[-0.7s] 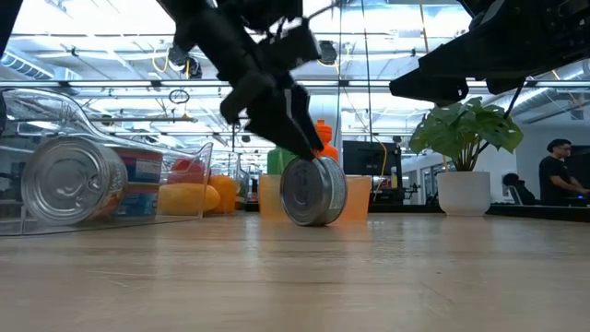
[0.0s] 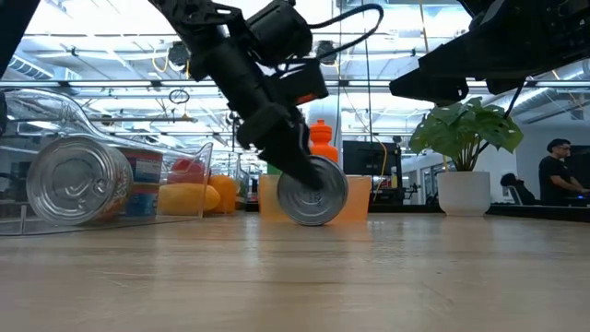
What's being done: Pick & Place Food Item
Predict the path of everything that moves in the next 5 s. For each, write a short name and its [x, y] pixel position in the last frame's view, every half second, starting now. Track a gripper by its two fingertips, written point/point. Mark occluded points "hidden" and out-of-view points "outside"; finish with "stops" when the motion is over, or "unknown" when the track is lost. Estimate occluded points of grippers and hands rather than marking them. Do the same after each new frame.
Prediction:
silver can with pale label: [313, 190] [225, 171] [137, 152] [69, 140] [76, 155] [83, 170] [88, 183] stops
silver can with orange-patterned label: [80, 181] [77, 181] [73, 182] [70, 183] [68, 183] stops
robot's left gripper: [323, 181]/[320, 186] [266, 81]/[257, 77] [107, 66]/[84, 55] [102, 148]/[81, 143] [137, 121]/[99, 93] [145, 25]/outside [123, 50]/[64, 8] [127, 84]/[68, 54] [140, 93]/[102, 65] stops

